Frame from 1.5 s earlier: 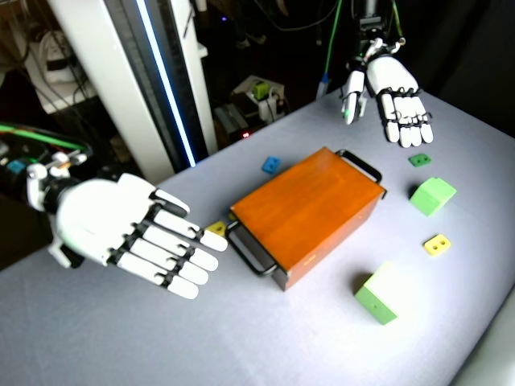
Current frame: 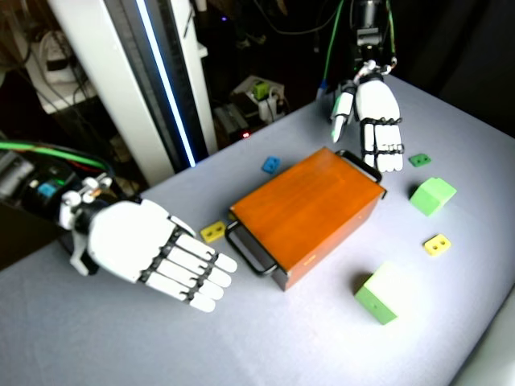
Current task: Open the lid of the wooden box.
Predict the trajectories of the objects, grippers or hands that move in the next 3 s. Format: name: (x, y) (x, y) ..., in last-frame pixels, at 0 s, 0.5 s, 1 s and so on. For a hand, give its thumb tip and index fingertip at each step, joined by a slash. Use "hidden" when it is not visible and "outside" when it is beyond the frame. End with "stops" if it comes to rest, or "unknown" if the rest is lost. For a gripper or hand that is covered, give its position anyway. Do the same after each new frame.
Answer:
wooden box with hinged lid: (307, 216) (307, 213) (308, 211) (314, 208) (325, 215) (344, 251) (344, 251)
left robot hand: (194, 235)/(234, 266) (199, 232)/(239, 261) (204, 229)/(243, 257) (209, 216)/(253, 245) (223, 228)/(263, 253) (228, 243)/(275, 278) (234, 223)/(273, 245)
right robot hand: (335, 141)/(370, 170) (330, 139)/(364, 168) (324, 138)/(357, 166) (332, 134)/(369, 158) (345, 139)/(386, 158) (365, 153)/(418, 170) (362, 136)/(422, 145)

